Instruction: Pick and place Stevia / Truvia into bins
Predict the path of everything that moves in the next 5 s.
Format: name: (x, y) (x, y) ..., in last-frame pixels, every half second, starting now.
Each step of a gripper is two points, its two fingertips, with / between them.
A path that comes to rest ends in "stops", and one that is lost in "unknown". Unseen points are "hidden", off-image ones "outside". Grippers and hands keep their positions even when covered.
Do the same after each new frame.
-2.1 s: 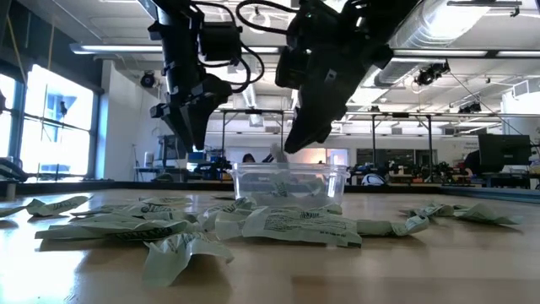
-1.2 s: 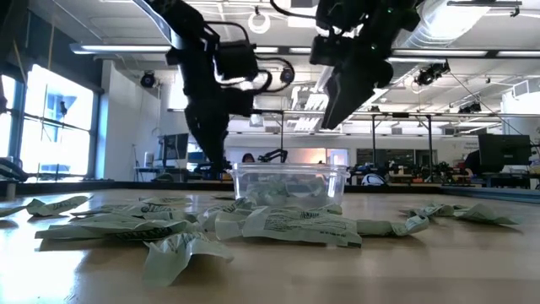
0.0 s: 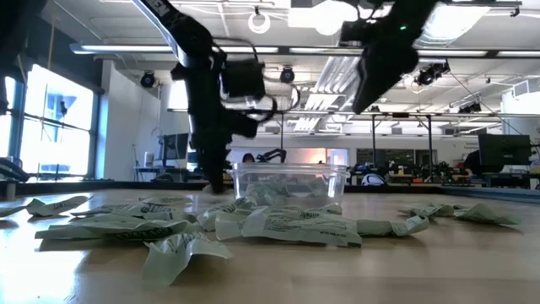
green sweetener packet: (218, 188) (277, 109) (273, 177) (272, 182) (272, 182) (272, 182) (272, 182) (272, 182) (272, 183) (275, 183) (278, 184)
green sweetener packet: (165, 201) (165, 201) (165, 201) (165, 201) (165, 201) (170, 198) (213, 194) (255, 190) (289, 188) (293, 188) (297, 188)
robot's left gripper: (224, 190)/(224, 190) (283, 114)/(283, 114) (276, 157)/(288, 148) (162, 166)/(172, 164) (148, 199)/(158, 200) (160, 203)/(164, 204) (221, 160)/(222, 160) (272, 143)/(272, 143) (255, 140)/(268, 132) (235, 153)/(244, 150) (234, 182)/(249, 180)
robot's right gripper: (358, 114)/(355, 113) (411, 117)/(409, 119) (429, 121)/(417, 123) (421, 128)/(410, 126) (411, 136)/(403, 134) (402, 139)/(399, 137) (397, 117)/(399, 120) (424, 104)/(422, 111) (434, 112)/(429, 115) (425, 117)/(425, 119) (424, 120)/(425, 122)

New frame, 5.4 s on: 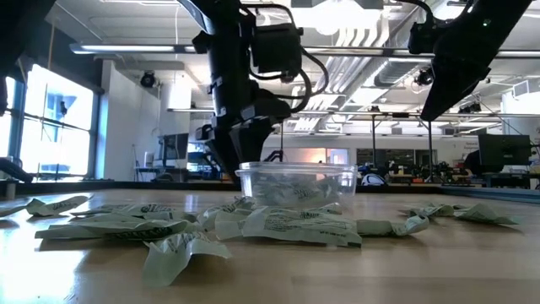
clear plastic bin: (298, 186) (298, 186) (298, 186) (298, 186) (294, 186) (278, 186) (271, 186) stops
green sweetener packet: (289, 187) (289, 187) (289, 187) (289, 187) (286, 187) (272, 187) (266, 187) stops
green sweetener packet: (280, 184) (280, 184) (280, 184) (280, 184) (277, 184) (263, 185) (257, 186) stops
green sweetener packet: (300, 188) (300, 188) (300, 188) (300, 188) (296, 188) (277, 187) (269, 187) stops
green sweetener packet: (444, 208) (444, 208) (444, 208) (444, 208) (444, 208) (444, 208) (444, 208) (444, 208) (444, 208) (447, 208) (416, 177)
robot's left gripper: (238, 183)/(254, 182) (233, 204)/(249, 204) (240, 201)/(241, 201) (288, 138)/(288, 138) (282, 175)/(284, 174) (260, 177)/(268, 178) (259, 132)/(266, 125) (239, 103)/(246, 96) (225, 103)/(232, 97) (219, 91)/(226, 85) (214, 89)/(221, 84)
robot's right gripper: (424, 120)/(426, 123) (425, 121)/(427, 123) (423, 121)/(426, 122) (422, 120)/(423, 121) (438, 131)/(423, 133) (463, 178)/(433, 174) (456, 187)/(428, 183) (456, 204)/(436, 201) (438, 203)/(425, 201) (445, 216)/(434, 215) (401, 169)/(401, 169)

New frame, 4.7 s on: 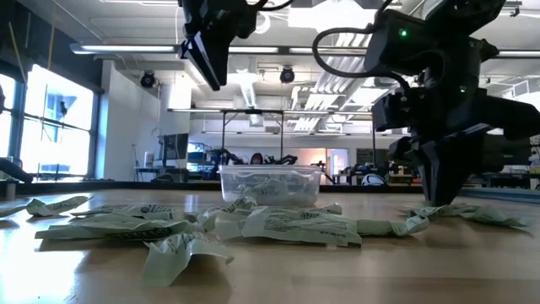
green sweetener packet: (450, 209) (382, 160) (308, 143) (289, 182) stops
green sweetener packet: (57, 206) (57, 206) (57, 206) (57, 206) (57, 206) (57, 206) (55, 204) (128, 178) (217, 150) (250, 150) (250, 164)
robot's left gripper: (217, 90)/(224, 85) (213, 89)/(221, 84) (181, 102)/(189, 96) (160, 151)/(167, 140) (55, 152)/(78, 145) (34, 196)/(78, 191) (63, 211)/(78, 212) (131, 189)/(133, 189) (246, 134)/(246, 133) (258, 154)/(272, 147) (105, 133)/(128, 127)
robot's right gripper: (438, 215)/(435, 215) (367, 139)/(367, 140) (291, 135)/(291, 136) (306, 139)/(307, 140) (345, 159)/(344, 157) (356, 164)/(351, 160) (361, 157)/(356, 153) (361, 148)/(360, 144) (367, 129)/(368, 126) (370, 130)/(370, 126) (366, 128)/(366, 126)

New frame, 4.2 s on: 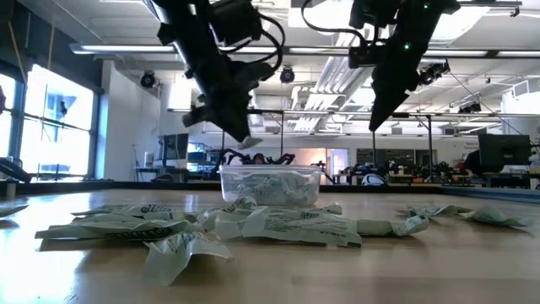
green sweetener packet: (250, 143) (250, 157) (250, 170) (251, 182) stops
green sweetener packet: (4, 211) (4, 211) (4, 211) (4, 211) (4, 211) (1, 215) (85, 194) (170, 173) (254, 151) (258, 165) (262, 178)
robot's left gripper: (253, 145)/(254, 145) (201, 151)/(220, 143) (14, 124)/(45, 118) outside/(3, 187) outside/(5, 193) outside (101, 194)/(104, 194) (223, 152)/(223, 152) (263, 152)/(264, 151) (252, 159)/(263, 152) (229, 111)/(241, 101)
robot's right gripper: (371, 131)/(372, 127) (371, 130)/(370, 127) (361, 126)/(362, 125) (371, 127)/(367, 125) (376, 129)/(371, 126) (376, 129)/(372, 126) (371, 116)/(371, 111) (385, 112)/(389, 108) (387, 113)/(392, 111) (407, 122)/(395, 122) (466, 179)/(435, 179)

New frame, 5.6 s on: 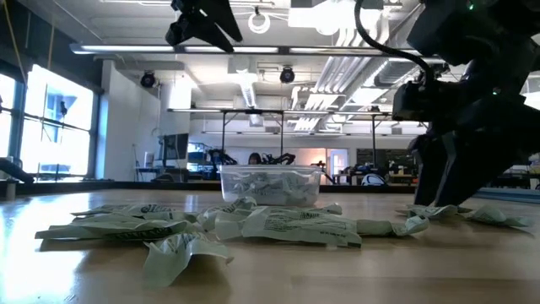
green sweetener packet: (447, 210) (441, 205) (365, 169) (304, 138) (297, 132) (285, 133) (272, 158) (265, 166) (267, 170) (269, 173) (270, 175)
robot's left gripper: (233, 50)/(242, 39) (211, 60)/(219, 51) (166, 89)/(174, 86) (153, 103)/(160, 100) (156, 102)/(163, 98) (173, 100)/(180, 95) (188, 126)/(194, 122) (159, 151)/(164, 148) (113, 152)/(112, 145) (104, 152)/(104, 145) (105, 152)/(104, 145)
robot's right gripper: (440, 221)/(420, 215) (439, 223)/(436, 222) (321, 133)/(321, 134) (292, 138)/(292, 139) (288, 136)/(288, 136) (274, 137)/(274, 137) (257, 158)/(257, 160) (254, 157)/(259, 161) (272, 141)/(274, 145) (270, 139)/(271, 142) (265, 136)/(267, 138)

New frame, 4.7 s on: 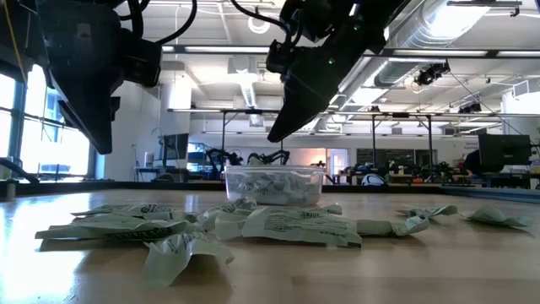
green sweetener packet: (108, 210) (108, 210) (108, 210) (108, 210) (111, 209) (118, 207) (126, 204) (166, 197) (243, 143) (276, 160) (268, 170)
robot's left gripper: (104, 152)/(104, 145) (105, 152)/(104, 144) (106, 149)/(106, 141) (108, 126)/(103, 117) (103, 191)/(97, 188) (116, 205)/(97, 203) (117, 217)/(105, 220) (160, 201)/(159, 201) (247, 142)/(247, 142) (269, 168)/(269, 168) (266, 135)/(270, 127)
robot's right gripper: (269, 139)/(271, 141) (265, 136)/(268, 138) (265, 137)/(268, 138) (306, 146)/(301, 142) (363, 150)/(356, 145) (382, 151)/(374, 144) (380, 150)/(372, 141) (391, 148)/(384, 139) (400, 132)/(398, 122) (414, 154)/(412, 144) (401, 150)/(396, 140)

